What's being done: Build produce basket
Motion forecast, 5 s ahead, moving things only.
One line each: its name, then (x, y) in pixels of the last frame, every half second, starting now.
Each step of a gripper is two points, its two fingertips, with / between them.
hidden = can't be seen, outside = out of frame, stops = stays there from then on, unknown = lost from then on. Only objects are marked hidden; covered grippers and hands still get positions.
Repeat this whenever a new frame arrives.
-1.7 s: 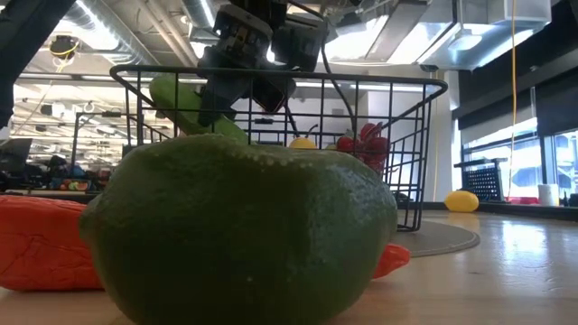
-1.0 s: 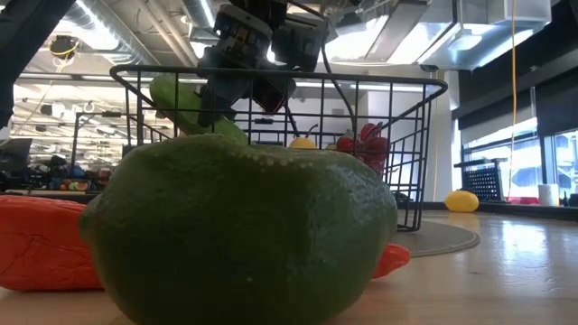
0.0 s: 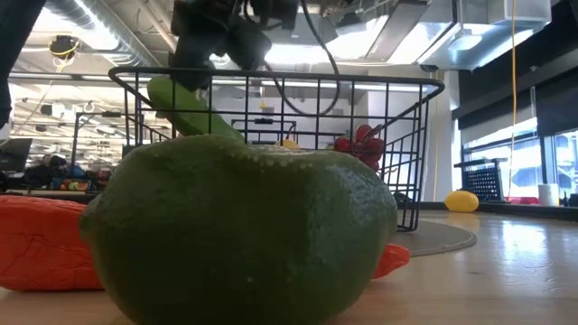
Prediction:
robot's left gripper: (173, 99)/(175, 78) (155, 55)/(159, 31) outside outside outside outside (62, 41)/(45, 26) (49, 34)/(31, 12) (174, 21)/outside (122, 37)/outside (133, 171)/(62, 142)
robot's right gripper: outside outside (330, 10)/(327, 16) (331, 11)/(328, 17) (322, 5)/(320, 10) outside/(317, 1) outside/(329, 6) outside outside outside outside

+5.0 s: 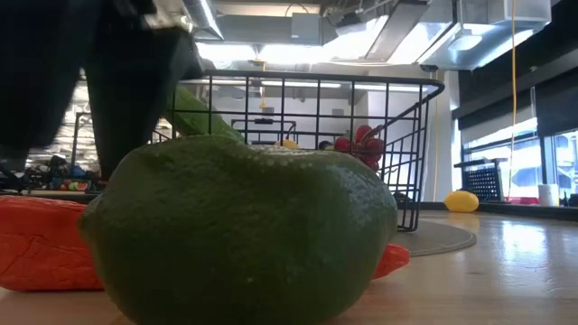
green lime: (239, 231) (240, 232) (238, 233) (235, 235) (233, 235) (241, 236) (249, 238) (257, 239) stops
orange carrot: (172, 250) (172, 250) (172, 250) (172, 250) (172, 250) (140, 190) (108, 129) (77, 69) hidden (294, 0) (287, 40)
robot's left gripper: (133, 171)/(62, 142) (159, 218)/(109, 221) (192, 208)/(167, 211) (169, 249)/(126, 264) (167, 248)/(136, 260) (154, 252)/(145, 255) outside (86, 80)/(78, 65) outside outside (274, 43)/(273, 39)

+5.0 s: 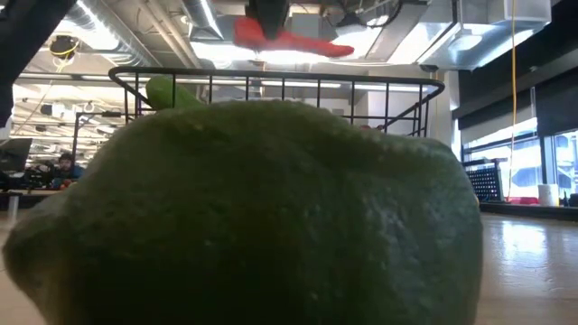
orange carrot: (287, 40) (262, 86) hidden hidden hidden hidden hidden hidden hidden hidden hidden
robot's left gripper: (274, 43)/(273, 39) (255, 87)/(254, 83) (252, 125)/(251, 124) (264, 129)/(263, 127) (270, 130)/(269, 127) (271, 130)/(271, 127) (274, 130)/(275, 127) (262, 125)/(264, 122) (254, 55)/(258, 47) outside outside

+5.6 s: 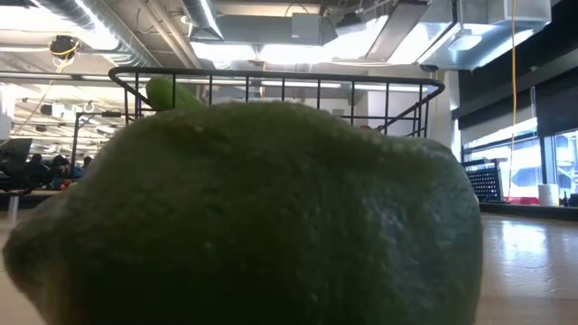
robot's right gripper: outside outside outside outside (331, 6)/(321, 12) (315, 22)/(306, 28) stops

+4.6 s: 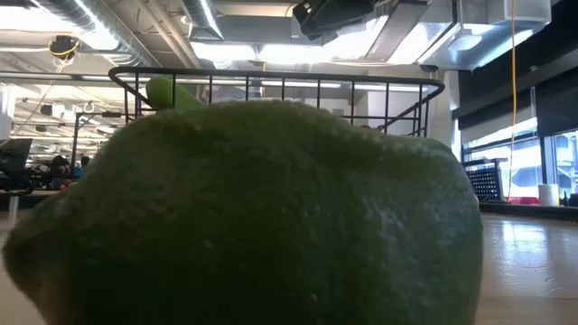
robot's right gripper: (315, 25)/(306, 30) (314, 24)/(305, 29) (300, 14)/(292, 19) stops

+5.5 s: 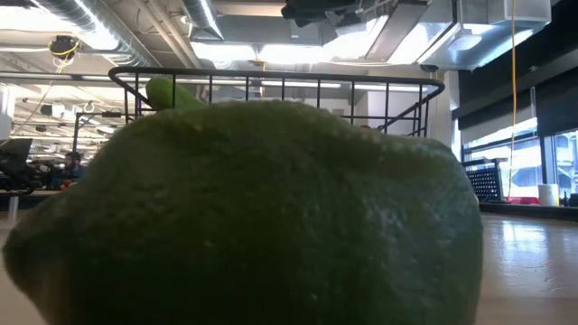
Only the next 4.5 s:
light green star fruit: hidden (54, 1) (183, 12) (247, 37) (262, 64) (247, 86) (256, 95) (263, 98) (260, 99) (257, 101)
robot's left gripper: outside outside (173, 26)/(185, 19) (280, 56)/(285, 45) (277, 79)/(274, 58) (244, 117)/(238, 91) (263, 120)/(257, 94) (266, 125)/(261, 101) stops
robot's right gripper: (294, 9)/(286, 14) outside outside outside outside outside outside outside outside outside

